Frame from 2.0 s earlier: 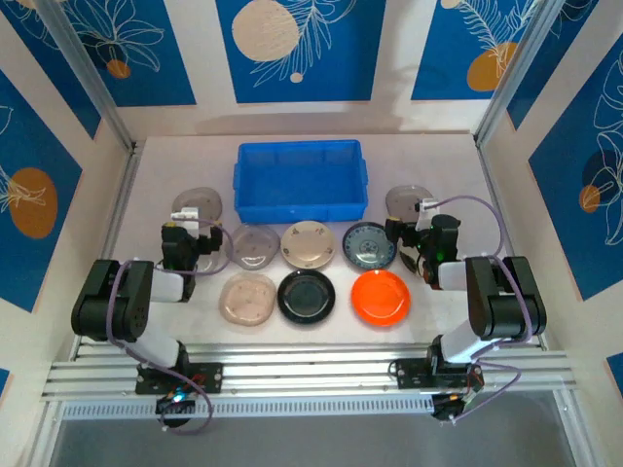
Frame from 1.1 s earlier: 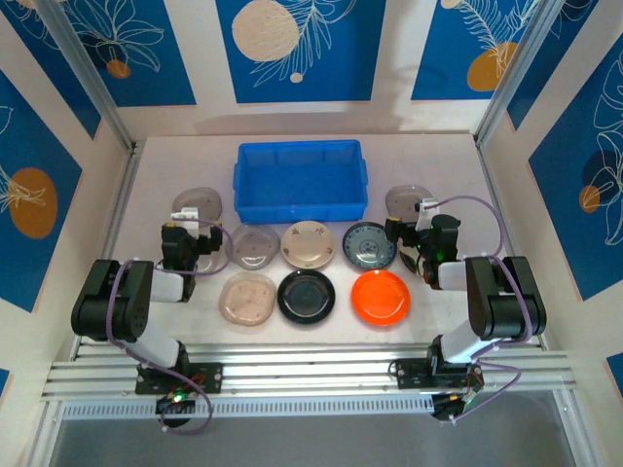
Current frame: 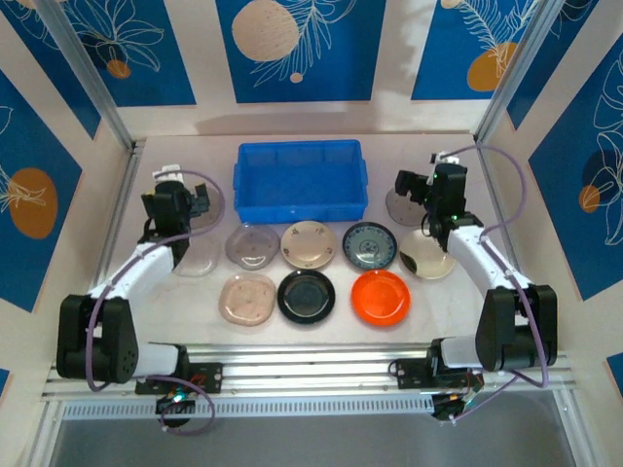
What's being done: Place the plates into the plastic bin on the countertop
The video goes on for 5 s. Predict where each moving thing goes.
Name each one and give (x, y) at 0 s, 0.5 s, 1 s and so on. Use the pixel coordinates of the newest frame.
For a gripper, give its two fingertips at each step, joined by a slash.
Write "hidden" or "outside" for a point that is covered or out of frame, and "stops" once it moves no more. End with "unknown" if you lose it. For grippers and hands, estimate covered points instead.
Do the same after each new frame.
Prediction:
smoky translucent plate: (411, 205) (411, 205) (411, 205) (411, 205) (409, 205) (410, 200) (416, 190) (388, 167) (337, 179) (326, 169) (323, 165)
robot's left gripper: (159, 194)/(195, 188) (186, 179)/(219, 172) (212, 172)/(239, 163) (239, 184)/(264, 176) (248, 187)/(273, 180) (254, 190)/(278, 182) (260, 184)/(286, 179) (263, 181)/(289, 177) (272, 174)/(293, 169) (283, 177)/(298, 173) (296, 171)/(297, 171)
robot's right gripper: (408, 176)/(442, 183) (439, 188)/(459, 203) (439, 210)/(448, 218) (434, 214)/(443, 222) (432, 214)/(435, 217) (431, 212)/(431, 213) (441, 202)/(442, 202) (416, 180)/(417, 181) (366, 186)/(367, 187) (355, 176)/(355, 176) (347, 172)/(348, 172)

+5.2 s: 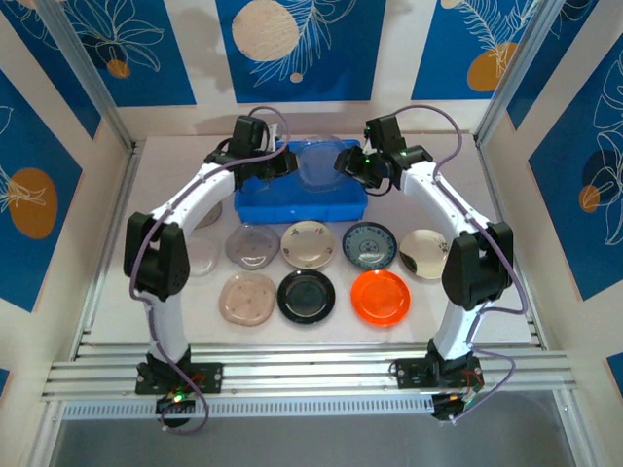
smoky translucent plate: (322, 163) (323, 174) (325, 184) (327, 186) stops
robot's left gripper: (297, 166)/(298, 166) (301, 173)/(302, 173) (304, 186)/(305, 186) (308, 187)/(308, 186) (302, 183)/(320, 177) (294, 146)/(317, 141) (309, 159)/(328, 155) (313, 162)/(331, 158) stops
robot's right gripper: (341, 167)/(354, 174) (386, 157)/(406, 172) (394, 165)/(412, 180) (395, 170)/(413, 185) (401, 182)/(419, 197) (429, 233)/(444, 250) (425, 275)/(433, 291) (428, 271)/(435, 286) (428, 267)/(434, 280) (428, 271)/(433, 283) (430, 277)/(432, 280)

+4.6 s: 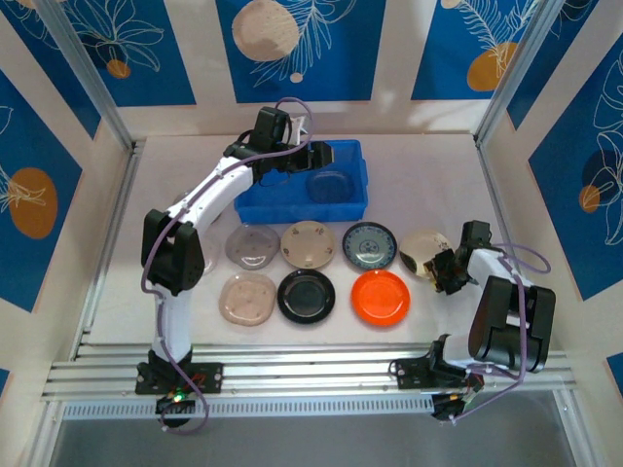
cream plate with dark patch: (427, 254) (420, 250) (440, 241) (419, 197) (343, 182) (326, 185) (316, 179) (295, 163) (280, 168) (276, 178) (274, 183)
robot's left gripper: (313, 162)/(331, 158) (312, 162)/(331, 158) (312, 168)/(329, 164) (303, 179)/(319, 176) (301, 177)/(315, 175) (297, 174)/(298, 174) (289, 172)/(289, 172) (254, 167)/(273, 158) (223, 189)/(244, 179) (215, 199)/(236, 189) (214, 200)/(235, 190)
robot's right gripper: (428, 272)/(433, 282) (431, 271)/(432, 272) (451, 261)/(451, 261) (425, 210)/(425, 210) (365, 196)/(365, 196) (349, 194)/(349, 194) (339, 182)/(340, 182) (313, 160)/(314, 160) (300, 170)/(300, 170) (298, 179)/(298, 179) (295, 184)/(296, 184)

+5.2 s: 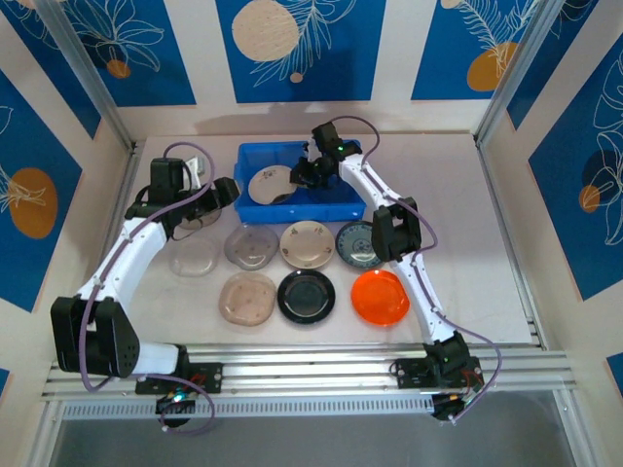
smoky translucent plate: (197, 208) (197, 208) (197, 208) (197, 208) (197, 208) (197, 208) (196, 199) (194, 189) (202, 164) (243, 146) (291, 161)
robot's left gripper: (214, 201)/(235, 191) (212, 201)/(234, 191) (176, 201)/(195, 187) (163, 209)/(175, 197) (164, 216)/(175, 205) (168, 221)/(178, 211) (174, 220)/(178, 215) (177, 213)/(177, 212) (173, 166)/(174, 166) (238, 156)/(238, 156) (268, 167)/(269, 167)
robot's right gripper: (292, 183)/(296, 184) (292, 183)/(301, 186) (290, 155)/(299, 157) (296, 180)/(304, 181) (298, 176)/(305, 177) (303, 177)/(308, 178) (307, 180)/(312, 181) (308, 178)/(313, 179) (318, 165)/(323, 167) (331, 148)/(343, 152) (322, 151)/(333, 155)

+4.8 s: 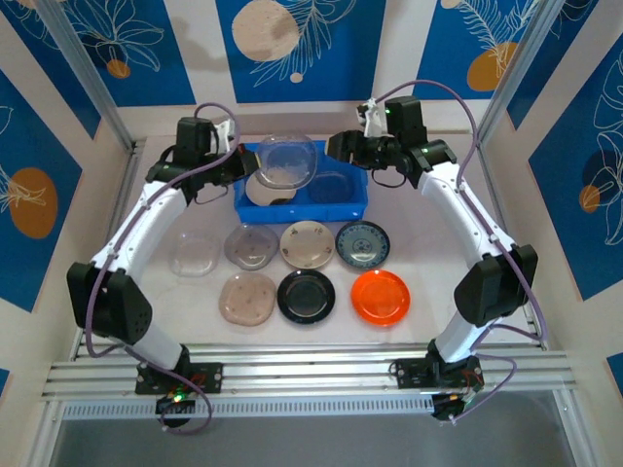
smoky translucent plate: (285, 161) (299, 161) (302, 162) (313, 161) (323, 169) (324, 175) (328, 185) stops
robot's left gripper: (258, 163)/(258, 163) (272, 162)/(272, 162) (277, 164)/(282, 162) (290, 161)/(290, 161) (303, 169)/(303, 168) (305, 174)/(306, 174) (302, 181)/(311, 178) (296, 178)/(313, 174) (303, 156)/(325, 157) (342, 258)/(357, 266) (347, 280)/(359, 287)
robot's right gripper: (327, 149)/(339, 153) (318, 160)/(330, 165) (325, 165)/(325, 165) (335, 158)/(354, 167) (368, 155)/(386, 167) (372, 160)/(390, 172) (371, 162)/(389, 174) (374, 166)/(394, 177) (382, 222)/(403, 233) (394, 235)/(412, 249) (396, 238)/(414, 252)

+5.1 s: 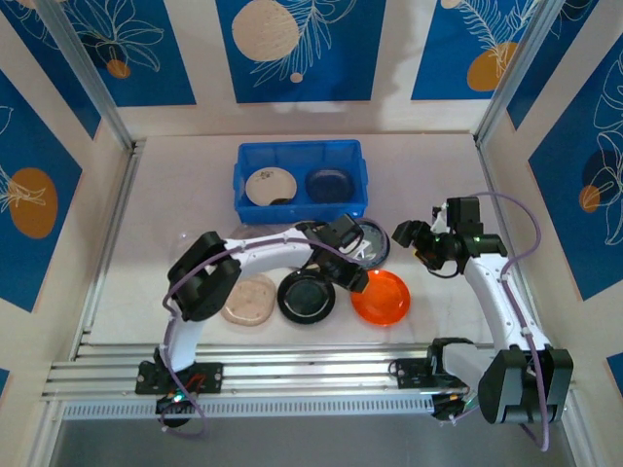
orange plate: (381, 298) (381, 298) (384, 294) (388, 272) (367, 228) (356, 210) (351, 203) (317, 162) (282, 158) (276, 178) (272, 182)
robot's left gripper: (348, 282)/(361, 288) (352, 287)/(362, 291) (359, 289)/(360, 289) (363, 276)/(363, 276) (342, 223)/(343, 223) (331, 213)/(332, 213) (326, 212)/(327, 211) (245, 209)/(269, 196) (209, 221)/(232, 205) (208, 227)/(231, 211) (209, 232)/(232, 216)
robot's right gripper: (396, 238)/(414, 252) (397, 236)/(414, 250) (398, 237)/(414, 252) (407, 222)/(424, 235) (411, 200)/(427, 212) (384, 206)/(396, 216) (380, 210)/(380, 211) (340, 161)/(341, 162) (305, 157)/(305, 158) (297, 178)/(298, 178) (290, 181)/(291, 182)

